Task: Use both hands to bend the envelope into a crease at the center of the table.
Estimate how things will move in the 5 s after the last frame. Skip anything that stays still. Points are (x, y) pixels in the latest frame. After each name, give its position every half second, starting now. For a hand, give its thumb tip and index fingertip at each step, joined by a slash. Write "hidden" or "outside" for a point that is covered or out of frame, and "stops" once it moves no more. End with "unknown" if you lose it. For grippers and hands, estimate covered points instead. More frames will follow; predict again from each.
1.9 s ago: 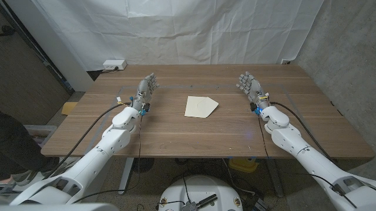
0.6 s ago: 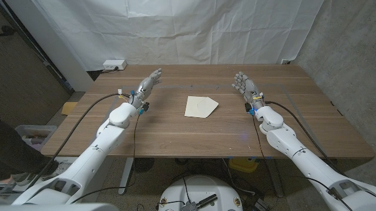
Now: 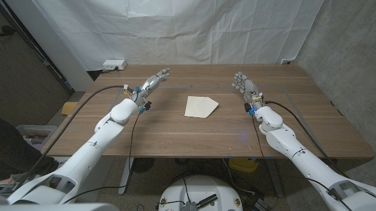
left robot hand: (168, 77)/(170, 69) (175, 80)/(176, 71) (181, 84)/(183, 75) (185, 89)/(187, 81) (186, 94)/(188, 86) (189, 97)/(191, 89) (190, 100)/(189, 93) (191, 103)/(190, 98) (191, 105)/(191, 101) (193, 107)/(192, 101) (194, 107)/(193, 100)
right robot hand: (232, 84)/(240, 72) (233, 84)/(239, 72) (233, 85)/(238, 73) (233, 86)/(238, 74) (233, 87)/(239, 75) (233, 87)/(239, 75) (233, 88)/(240, 76) (233, 88)/(240, 77) (234, 89)/(240, 77) (233, 90)/(239, 78) (232, 92)/(238, 80)

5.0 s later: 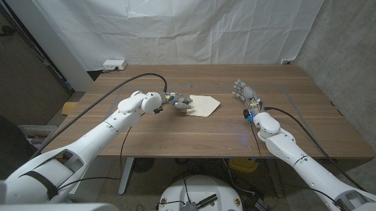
right robot hand: (232, 93)/(238, 80) (236, 83)/(231, 88) (231, 85)/(225, 91) (225, 87)/(219, 94) (222, 87)/(217, 93) (223, 85)/(219, 90) (229, 82)/(224, 88) (233, 83)/(228, 88) (229, 86)/(223, 93) (226, 86)/(219, 93) (225, 84)/(216, 92)

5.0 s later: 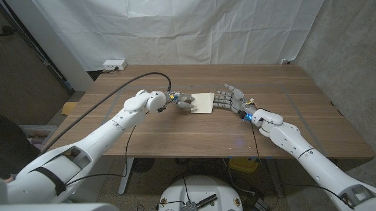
right robot hand: (225, 84)/(216, 92) (220, 85)/(212, 93) (214, 85)/(208, 93) (206, 82)/(203, 92) (198, 83)/(199, 94) (193, 86)/(196, 96) (196, 89)/(196, 99) (203, 89)/(198, 99) (206, 89)/(200, 97) (206, 87)/(199, 96) (205, 84)/(199, 93)

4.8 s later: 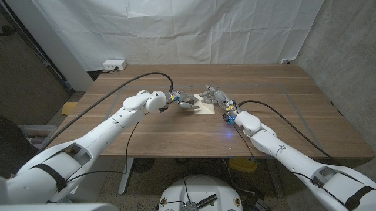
left robot hand: (199, 107)/(199, 100) (199, 107)/(199, 100) (199, 107)/(199, 100) (199, 107)/(199, 100) (200, 107)/(199, 100) (200, 108)/(199, 100) (199, 108)/(199, 101) (199, 109)/(199, 101) (200, 108)/(199, 100) (203, 105)/(201, 98) (208, 103)/(207, 95)
right robot hand: (206, 86)/(199, 94) (204, 83)/(200, 91) (208, 79)/(204, 87) (211, 78)/(207, 86) (206, 82)/(205, 93) (203, 86)/(204, 97) (203, 87)/(206, 98) (203, 88)/(207, 100) stops

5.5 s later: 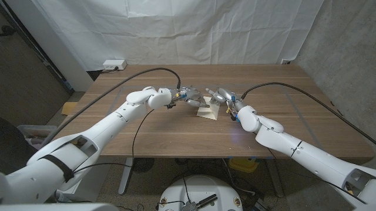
left robot hand: (210, 107)/(206, 104) (210, 107)/(206, 104) (210, 108)/(206, 104) (210, 108)/(207, 105) (211, 108)/(207, 105) (211, 108)/(208, 105) (211, 108)/(208, 105) (211, 107)/(208, 104) (211, 104)/(208, 101) (212, 99)/(209, 95) (212, 93)/(210, 88)
right robot hand: (206, 89)/(210, 101) (207, 88)/(211, 100) (208, 91)/(211, 102) (208, 93)/(211, 104) (208, 94)/(212, 106) (209, 94)/(213, 106) (210, 95)/(214, 107) (209, 96)/(213, 108) (212, 93)/(214, 106) (217, 89)/(216, 102) (222, 85)/(218, 98)

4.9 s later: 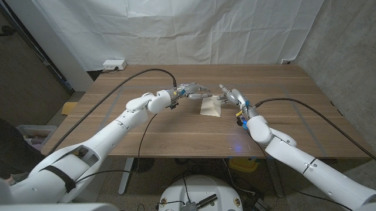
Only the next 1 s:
left robot hand: (212, 96)/(210, 90) (209, 86)/(208, 80) (203, 78)/(204, 72)
right robot hand: (220, 86)/(217, 99) (227, 82)/(221, 93) (233, 79)/(224, 87)

